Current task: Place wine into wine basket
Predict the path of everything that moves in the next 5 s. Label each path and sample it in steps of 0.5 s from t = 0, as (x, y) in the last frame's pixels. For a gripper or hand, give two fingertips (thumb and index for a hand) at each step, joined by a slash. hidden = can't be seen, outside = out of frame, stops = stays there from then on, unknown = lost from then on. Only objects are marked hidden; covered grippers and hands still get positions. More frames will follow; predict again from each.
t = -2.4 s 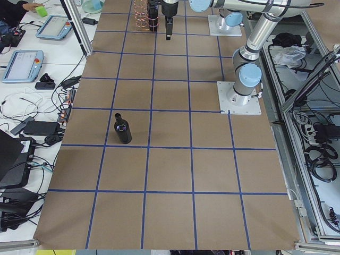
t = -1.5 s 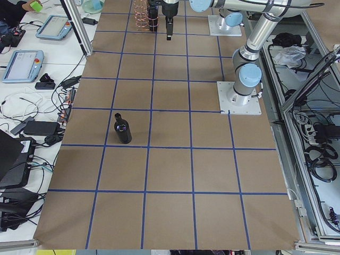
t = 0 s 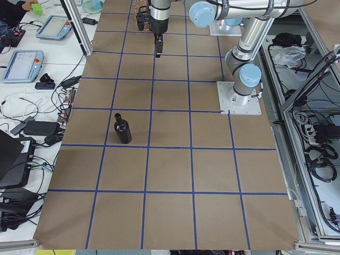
dark wine bottle: (123, 130) (123, 130) (123, 130) (123, 130) (123, 130) (123, 130) (123, 130) (123, 129) (122, 115) (122, 101) (129, 88)
green cup: (37, 9) (36, 7) (34, 8) (32, 9) (33, 8) (35, 7) (36, 6) (34, 4) stops
person's hand: (32, 8)/(38, 3) (32, 8)/(36, 2) (30, 9)/(36, 3) (27, 10)/(36, 5) (29, 9)/(36, 4) (30, 8)/(36, 3) (31, 7)/(36, 2) (30, 7)/(32, 1) (30, 8)/(30, 2) stops
robot's left gripper: (159, 56)/(157, 44) (146, 78)/(147, 64) (131, 102)/(134, 88) (124, 117)/(128, 102) (119, 124)/(123, 108) (117, 126)/(120, 111) (117, 127)/(120, 115) (118, 126)/(120, 117) (119, 123)/(120, 117) (116, 102)/(118, 97) (125, 75)/(126, 71)

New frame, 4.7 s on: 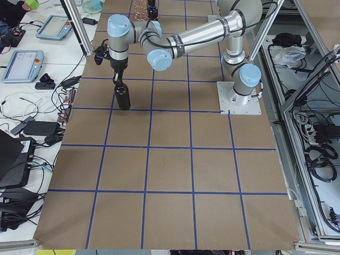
dark wine bottle: (122, 95) (136, 83) (149, 70) (157, 63) (160, 63) (163, 64) (165, 65) stops
person's hand: (29, 8)/(28, 3) (30, 8)/(28, 2) (30, 7)/(29, 2) (31, 6)/(32, 2) (31, 5)/(36, 2) (30, 5)/(34, 2) (30, 5)/(33, 1) (30, 5)/(33, 1) (30, 4)/(34, 2) (31, 5)/(32, 2) (32, 6)/(29, 2)
robot's left gripper: (118, 88)/(120, 84) (133, 66)/(134, 62) (147, 54)/(148, 50) (157, 55)/(157, 51) (160, 54)/(161, 50) (162, 55)/(163, 51) (164, 55)/(165, 52) (164, 56)/(165, 52) (164, 56)/(165, 46) (160, 46)/(160, 35) (155, 57)/(154, 46)
robot's right gripper: outside outside outside outside outside outside outside outside outside outside (154, 12)/(158, 5)

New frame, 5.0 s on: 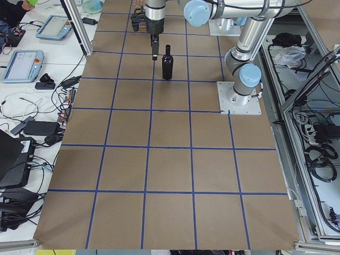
dark wine bottle: (167, 65) (167, 65) (167, 65) (167, 65) (167, 65) (167, 65) (167, 65) (167, 65) (168, 60) (171, 35) (175, 9)
robot's left gripper: (155, 58)/(154, 47) (159, 72)/(158, 59) (161, 74)/(160, 62) (161, 75)/(161, 62) (162, 75)/(161, 63) (161, 75)/(161, 63) (161, 75)/(161, 63) (161, 75)/(161, 62) (161, 75)/(161, 63) (160, 73)/(160, 60) (159, 61)/(157, 48)
robot's right gripper: (154, 13)/(158, 5) (164, 31)/(168, 23) (171, 43)/(174, 34) (170, 48)/(173, 40) (168, 50)/(171, 42) (166, 51)/(169, 43) (165, 52)/(167, 46) (165, 51)/(167, 47) (166, 49)/(167, 46) (168, 20)/(169, 17) outside

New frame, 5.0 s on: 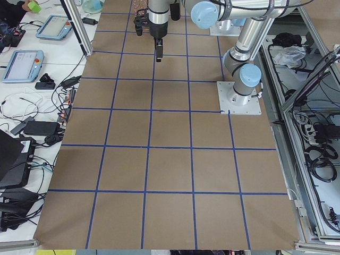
dark wine bottle: (175, 9) hidden hidden hidden hidden hidden (150, 8) (151, 12) stops
robot's left gripper: (159, 60)/(157, 48) (163, 49)/(161, 38) (169, 49)/(167, 38) stops

